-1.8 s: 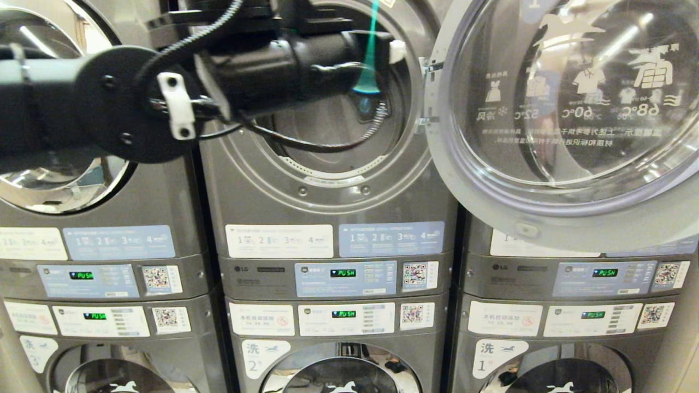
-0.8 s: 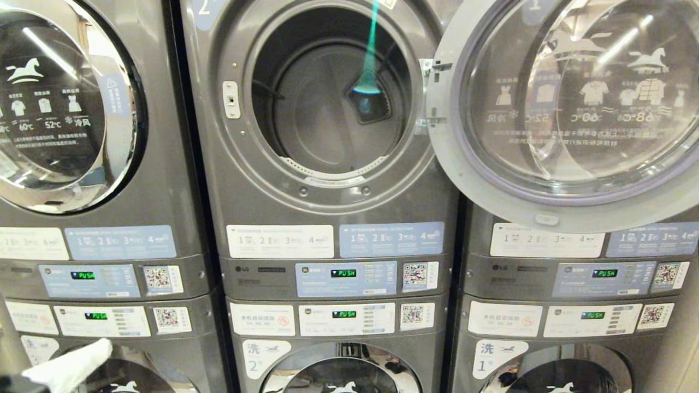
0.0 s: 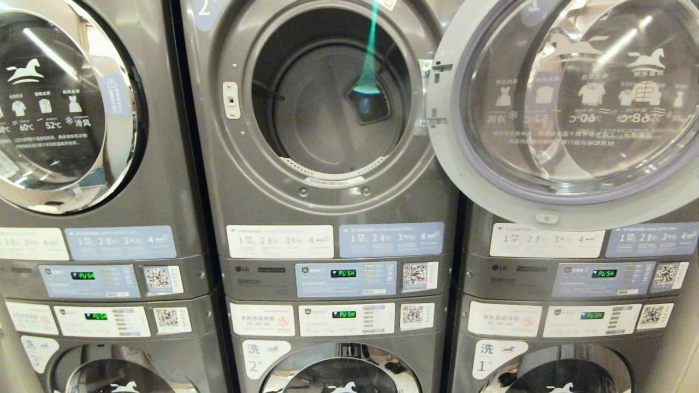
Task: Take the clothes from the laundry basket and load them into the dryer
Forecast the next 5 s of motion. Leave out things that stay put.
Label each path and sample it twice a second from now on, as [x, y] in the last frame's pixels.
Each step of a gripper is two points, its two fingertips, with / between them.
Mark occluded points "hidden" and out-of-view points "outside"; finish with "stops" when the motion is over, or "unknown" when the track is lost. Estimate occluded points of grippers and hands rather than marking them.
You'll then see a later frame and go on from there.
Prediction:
round glass dryer door: [590, 79] [590, 79] [590, 79] [581, 79] [555, 78] [514, 76] [471, 76] [461, 76] stops

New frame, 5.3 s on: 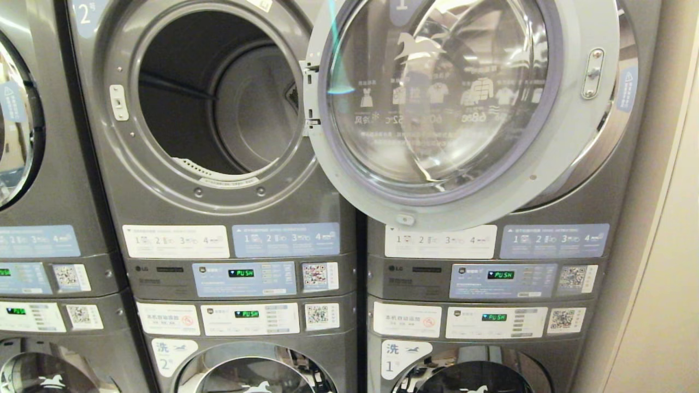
round glass dryer door: [462, 76] [462, 76] [462, 76] [473, 60] [484, 44] [499, 15] [508, 0] [510, 0] stops

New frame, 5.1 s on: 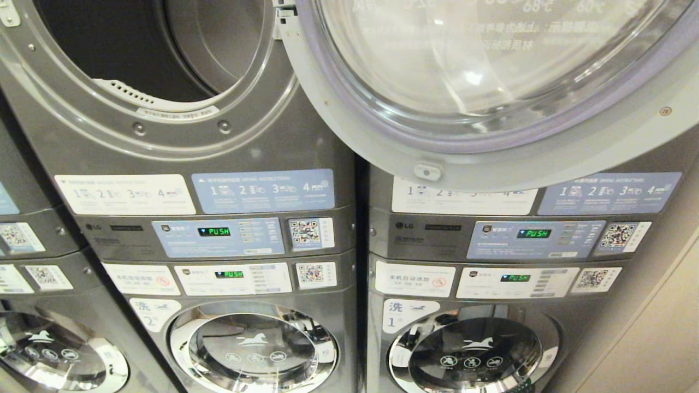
round glass dryer door: [516, 0] [518, 0] [521, 0] [525, 0] [533, 0] [541, 0] hidden hidden hidden hidden hidden

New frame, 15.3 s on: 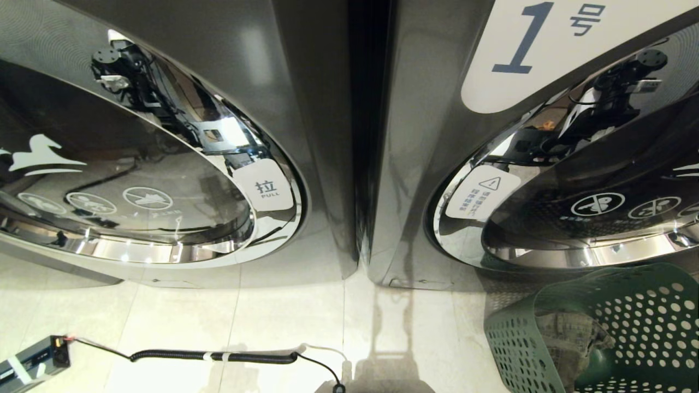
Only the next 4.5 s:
right gripper: outside outside outside outside outside outside outside outside [631, 348]/[635, 341] [607, 337]/[612, 330]

